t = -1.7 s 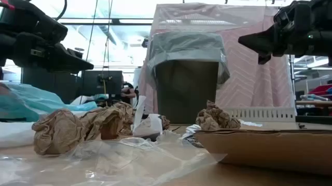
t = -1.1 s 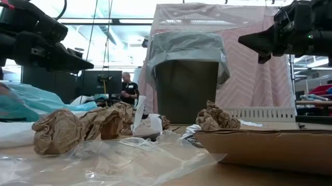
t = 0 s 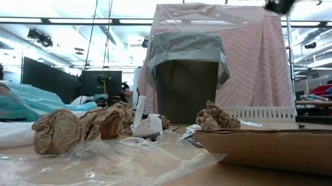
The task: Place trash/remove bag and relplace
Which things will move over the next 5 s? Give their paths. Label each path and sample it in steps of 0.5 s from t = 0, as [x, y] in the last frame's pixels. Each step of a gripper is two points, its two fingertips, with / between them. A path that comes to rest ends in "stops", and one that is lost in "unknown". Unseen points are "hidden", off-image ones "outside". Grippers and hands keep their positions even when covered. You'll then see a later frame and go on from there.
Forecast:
cardboard sheet: [270, 150] [270, 150] [270, 150] [270, 150] [270, 150] [270, 150] [265, 148] [250, 141] stops
crumpled brown paper: [217, 119] [217, 119] [217, 119] [217, 119] [217, 119] [217, 119] [212, 119] [197, 117] stops
black zip tie: [302, 126] [302, 126] [302, 126] [302, 126] [302, 126] [302, 126] [307, 126] hidden hidden hidden [178, 15]
robot's left gripper: outside [95, 5]/[95, 4] [95, 6]/[94, 5] [97, 5]/[97, 4] [102, 13]/[102, 12] [103, 14]/[103, 13] [103, 14]/[103, 13] [104, 14]/[103, 13] [104, 14]/[104, 13] [112, 8]/[112, 7] [115, 5]/[115, 4]
robot's right gripper: [287, 13]/[287, 13] outside/[312, 85] outside/[311, 132] outside/[317, 120] outside/[323, 121] outside/[318, 131] outside [323, 116]/[323, 116] [264, 15]/[264, 15] outside [161, 5]/[161, 5]

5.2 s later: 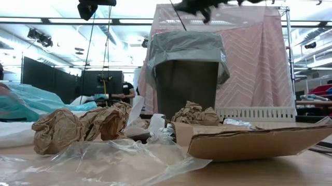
black zip tie: [178, 15] [171, 17] hidden hidden hidden hidden hidden hidden hidden hidden hidden
short dark strip: [258, 128] [258, 128] [258, 128] [258, 128] [257, 126] [252, 118] hidden [206, 10] [176, 13] [158, 15] hidden
robot's right gripper: [175, 10]/[175, 10] [177, 27]/[180, 29] [207, 4]/[208, 18] [265, 74]/[266, 82] [238, 117]/[248, 120] [250, 129]/[250, 130] [225, 14]/[225, 14] outside [170, 10]/[170, 10] [165, 27]/[166, 28] [194, 1]/[195, 9]

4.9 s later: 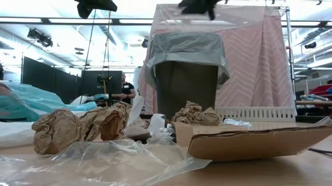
long black strap: [320, 151] [320, 151] [320, 151] [320, 151] [319, 148] [271, 62] hidden [186, 10] hidden hidden hidden
robot's right gripper: [179, 6]/[181, 11] [280, 8]/[272, 20] outside outside outside [297, 31]/[297, 31] outside outside [180, 20]/[180, 20] [182, 5]/[186, 11] outside/[210, 9]

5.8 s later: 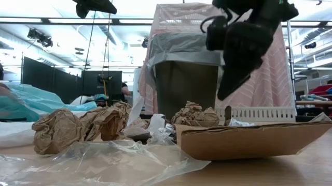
dark brown scrap: [228, 116] [228, 116] [223, 120] [219, 120] [219, 120] [216, 123] hidden hidden hidden hidden hidden
robot's left gripper: [117, 13]/[117, 12] [117, 13]/[117, 12] [116, 15]/[116, 14] [116, 15]/[116, 14] [116, 15]/[116, 14] [116, 15]/[116, 15] [115, 15]/[115, 15] [115, 15]/[115, 15] [115, 15]/[115, 15] [114, 18]/[114, 17] [113, 19]/[113, 19]
robot's right gripper: [219, 97]/[219, 99] [212, 117]/[215, 118] [210, 117]/[214, 118] [228, 113]/[233, 114] [214, 104]/[221, 106] [206, 115]/[214, 118] [212, 126]/[213, 126] [205, 83]/[205, 83] [200, 114]/[212, 119] [199, 126]/[201, 127] [189, 78]/[189, 78]

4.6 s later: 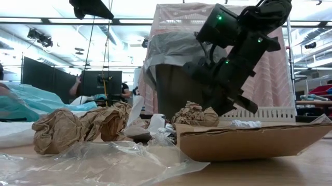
robot's left gripper: [113, 19]/[113, 19] [113, 19]/[113, 19] [113, 19]/[113, 18] [113, 18]/[114, 18] [113, 18]/[114, 18] [113, 18]/[114, 18] [113, 18]/[114, 18] [114, 19]/[114, 18] [114, 20]/[115, 19] [121, 21]/[121, 20] [125, 24]/[125, 23]
robot's right gripper: [200, 125]/[201, 125] [186, 58]/[186, 59] outside outside outside outside outside [186, 15]/[186, 15] [201, 28]/[204, 33] [254, 69]/[259, 69] [249, 94]/[253, 93]

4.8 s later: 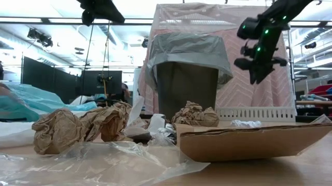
robot's left gripper: [125, 23]/[125, 22] [125, 24]/[125, 23] [125, 24]/[125, 23] [125, 24]/[125, 23] [125, 24]/[125, 23] [125, 24]/[125, 23] [125, 24]/[125, 23] [133, 2]/[133, 1] outside [103, 16]/[103, 15] [98, 22]/[97, 22]
robot's right gripper: [252, 85]/[257, 85] [246, 106]/[250, 105] [236, 95]/[238, 96] [222, 79]/[222, 79] [257, 92]/[257, 92] [250, 71]/[251, 71] [264, 76]/[264, 76] [236, 48]/[235, 48] [235, 45]/[234, 49] [190, 105]/[197, 111] [196, 128]/[202, 130]

